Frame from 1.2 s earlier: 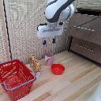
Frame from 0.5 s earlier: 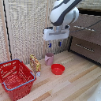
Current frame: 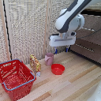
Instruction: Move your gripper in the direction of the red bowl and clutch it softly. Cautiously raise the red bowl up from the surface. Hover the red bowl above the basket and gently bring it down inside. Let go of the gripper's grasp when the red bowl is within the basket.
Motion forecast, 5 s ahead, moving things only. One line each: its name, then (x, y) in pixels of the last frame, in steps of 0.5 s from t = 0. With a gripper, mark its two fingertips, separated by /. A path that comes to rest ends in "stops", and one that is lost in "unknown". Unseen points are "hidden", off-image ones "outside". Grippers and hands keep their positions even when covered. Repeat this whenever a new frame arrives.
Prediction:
red bowl: (58, 69) (58, 69) (58, 69) (58, 69) (58, 69) (58, 69) (57, 69) (57, 69) (57, 62) (58, 50) (52, 42)
gripper: (66, 51)/(57, 52) (68, 59)/(59, 60) (69, 66)/(60, 66) (69, 70)/(60, 70) (69, 70)/(60, 70) (69, 70)/(60, 70) (67, 70)/(62, 71) (65, 70)/(64, 70) (64, 62)/(64, 62) (65, 50)/(64, 50) (60, 42)/(59, 42)

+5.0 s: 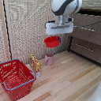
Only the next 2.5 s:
red bowl: (52, 42) (42, 43) (30, 45) (18, 50) (9, 61) (9, 75)
gripper: (60, 42)/(59, 42) (49, 42)/(49, 42) (38, 44)/(37, 44) (25, 48)/(24, 48) (16, 60)/(16, 60) (16, 68)/(15, 69)

